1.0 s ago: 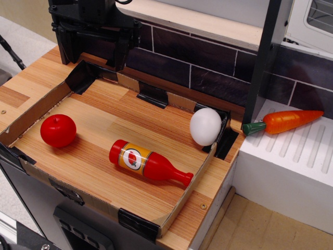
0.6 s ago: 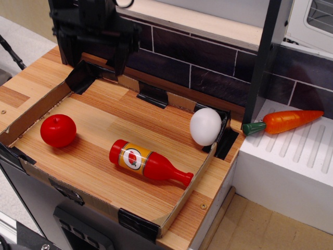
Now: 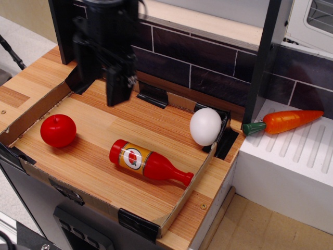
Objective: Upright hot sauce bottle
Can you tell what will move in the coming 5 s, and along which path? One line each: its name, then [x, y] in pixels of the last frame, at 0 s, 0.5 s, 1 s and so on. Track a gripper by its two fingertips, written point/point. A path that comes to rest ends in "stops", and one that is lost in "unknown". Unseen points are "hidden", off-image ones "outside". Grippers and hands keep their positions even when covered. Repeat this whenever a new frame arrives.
red hot sauce bottle: [147, 163] [147, 163] [147, 163] [147, 164] [143, 169] [138, 165] [134, 147] [130, 119] [129, 98] [135, 117] [146, 141]
black robot gripper: [86, 82]/[114, 105] [131, 109]/[135, 144] [153, 131]/[149, 171] [165, 152]/[159, 188] [169, 170]/[163, 196] [171, 170]/[169, 185] [168, 141]/[169, 156] [163, 97]/[163, 114] [158, 67]/[152, 85] [158, 80]/[155, 97] [162, 102]/[161, 117]

